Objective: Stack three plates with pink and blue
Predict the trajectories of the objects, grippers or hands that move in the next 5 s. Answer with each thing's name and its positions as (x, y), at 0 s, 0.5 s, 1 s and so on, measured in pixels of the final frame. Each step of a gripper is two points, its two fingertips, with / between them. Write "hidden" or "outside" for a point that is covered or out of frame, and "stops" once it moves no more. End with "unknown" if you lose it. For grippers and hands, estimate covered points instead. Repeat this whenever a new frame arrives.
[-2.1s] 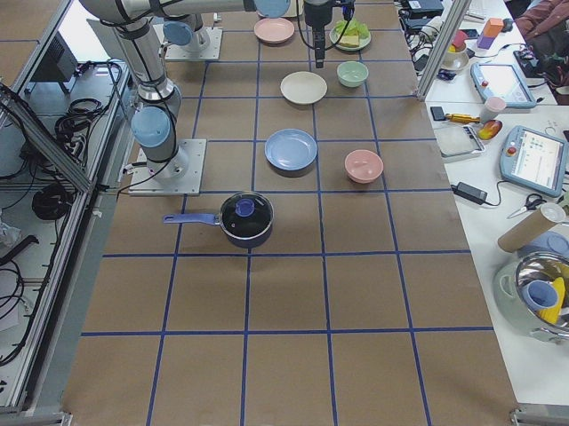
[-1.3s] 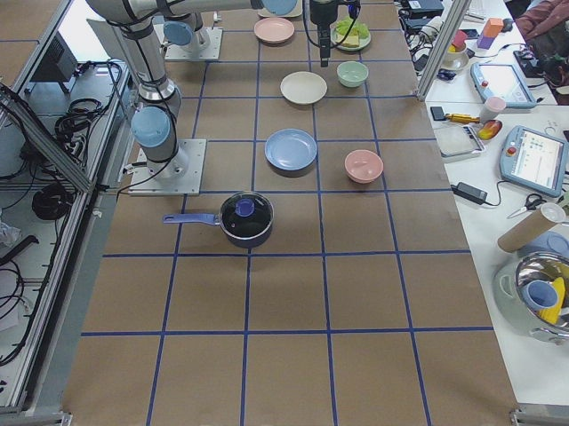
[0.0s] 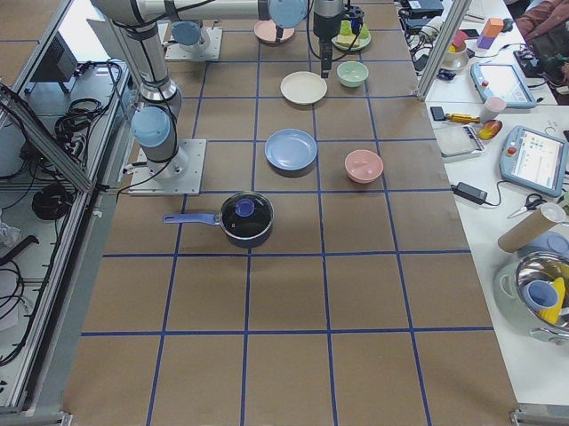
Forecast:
pink plate: (274, 30) (274, 30) (274, 30) (275, 30) (283, 28) (290, 25) (298, 37) (305, 55) (307, 70) (305, 79) (304, 85)
left gripper (near arm): (325, 78)/(325, 74) (315, 107)/(315, 103) (305, 137)/(305, 132) (296, 161)/(297, 156) (293, 167)/(294, 162) (289, 174)/(290, 168) (288, 175)/(289, 170) (287, 174)/(288, 170) (288, 172)/(289, 169) (291, 167)/(291, 164) (294, 160)/(294, 158)
right gripper (far arm): (277, 43)/(279, 40) (275, 43)/(277, 40) (274, 43)/(275, 40) (274, 42)/(275, 40) (281, 40)/(282, 38) (288, 38)/(289, 36) (297, 49)/(298, 47) (306, 66)/(307, 65) (309, 79)/(310, 77) (311, 82)/(313, 78) (314, 77)/(316, 72)

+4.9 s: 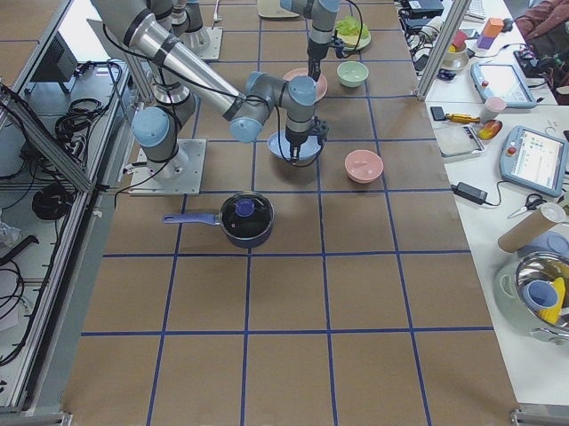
blue plate: (294, 145) (297, 136) (299, 116) (300, 94) (302, 81) stops
left gripper (near arm): (293, 162)/(293, 160) (296, 154)/(296, 151) (295, 132)/(295, 130) (293, 109)/(294, 107) (293, 95)/(293, 92) (293, 94)/(293, 92) (297, 97)/(298, 94) (308, 104)/(308, 99) (319, 102)/(319, 97) (323, 91)/(323, 86) (321, 81)/(321, 76)
right gripper (far arm): (312, 83)/(315, 79) (319, 54)/(322, 50) outside outside outside outside outside outside outside outside outside

